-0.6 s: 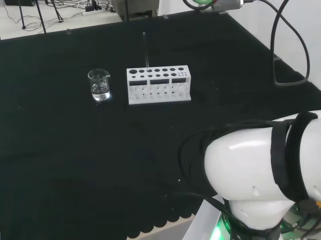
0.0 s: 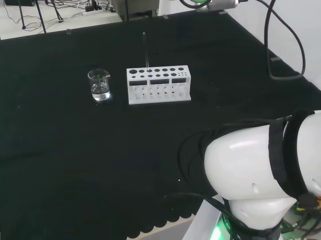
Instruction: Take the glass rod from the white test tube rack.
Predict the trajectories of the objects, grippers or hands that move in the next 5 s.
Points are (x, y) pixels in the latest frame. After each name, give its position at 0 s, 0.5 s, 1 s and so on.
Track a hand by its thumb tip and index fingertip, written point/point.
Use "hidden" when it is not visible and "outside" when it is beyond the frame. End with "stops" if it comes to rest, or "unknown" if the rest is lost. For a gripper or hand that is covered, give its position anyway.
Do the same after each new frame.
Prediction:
white robot hand: outside outside outside outside outside (140, 14)/(138, 1) (135, 26)/(130, 6) (138, 38)/(131, 18) (140, 43)/(135, 25) (142, 43)/(139, 28) (143, 43)/(141, 34)

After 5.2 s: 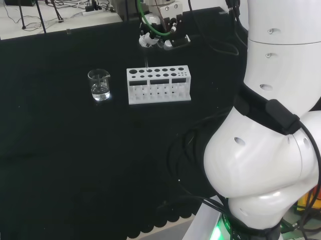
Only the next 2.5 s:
clear glass rod: (146, 64) (146, 64) (145, 64) (147, 61) (148, 49) (154, 32)
white robot hand: (143, 43)/(142, 37) (142, 44)/(141, 38) (140, 45)/(139, 39) (141, 42)/(140, 36) (143, 28)/(142, 23) (150, 13)/(149, 8)

